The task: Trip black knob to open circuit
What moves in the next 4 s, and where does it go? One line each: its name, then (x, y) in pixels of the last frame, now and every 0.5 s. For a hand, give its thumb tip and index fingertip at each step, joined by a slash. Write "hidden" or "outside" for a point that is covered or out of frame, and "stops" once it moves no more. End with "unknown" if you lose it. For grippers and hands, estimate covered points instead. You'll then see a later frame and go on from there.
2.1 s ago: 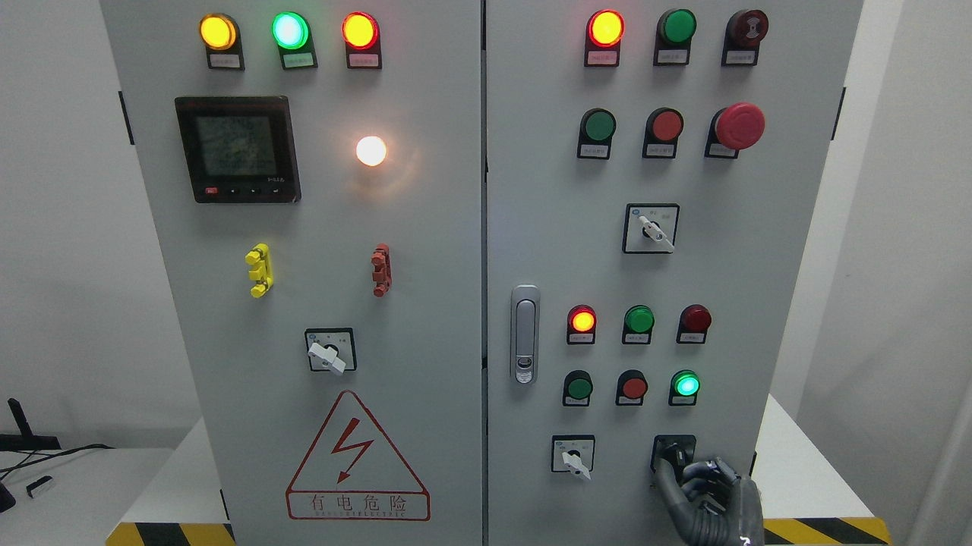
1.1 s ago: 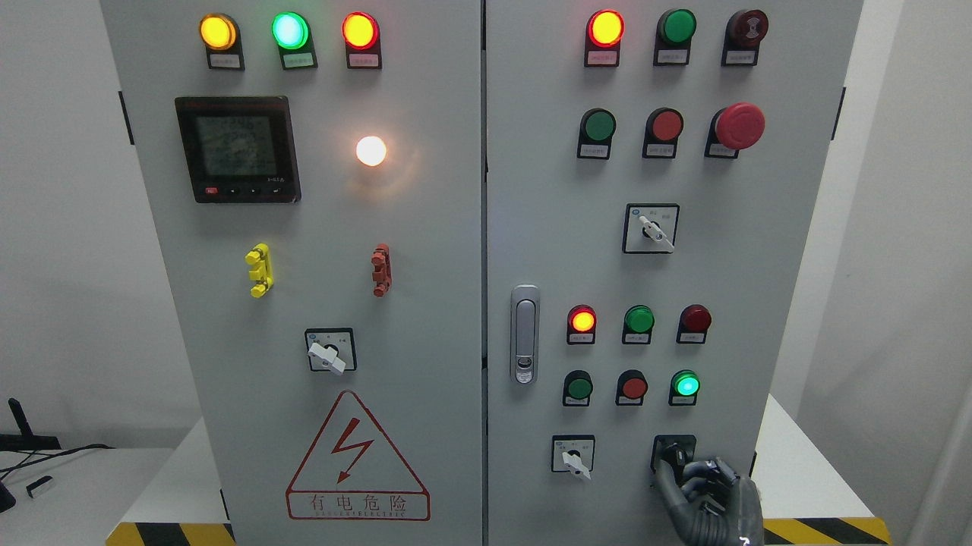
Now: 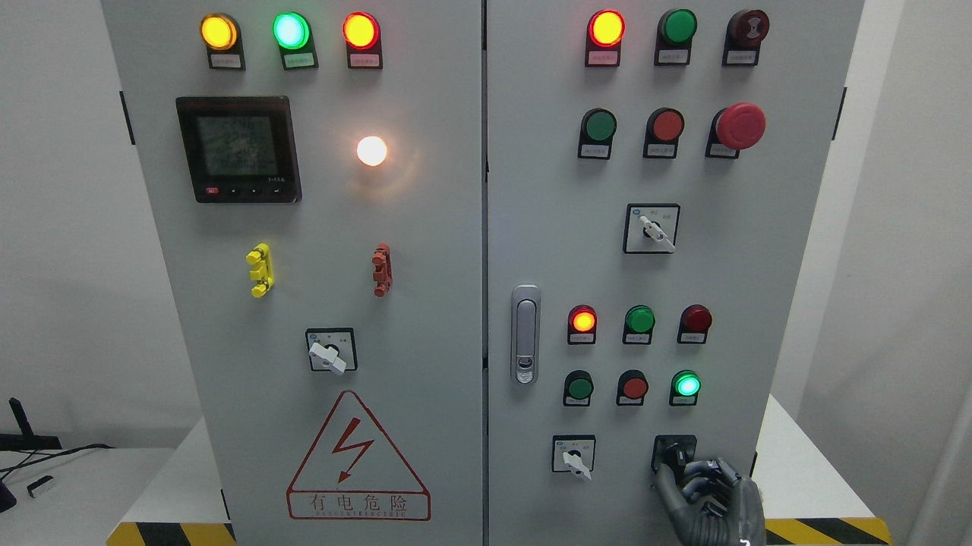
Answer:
five-fingered robot hand: (664, 466)/(687, 467) (663, 470)/(688, 467) (662, 475)/(689, 467) (661, 479)/(691, 467) (662, 484)/(693, 468) (661, 493)/(694, 470) outside outside outside

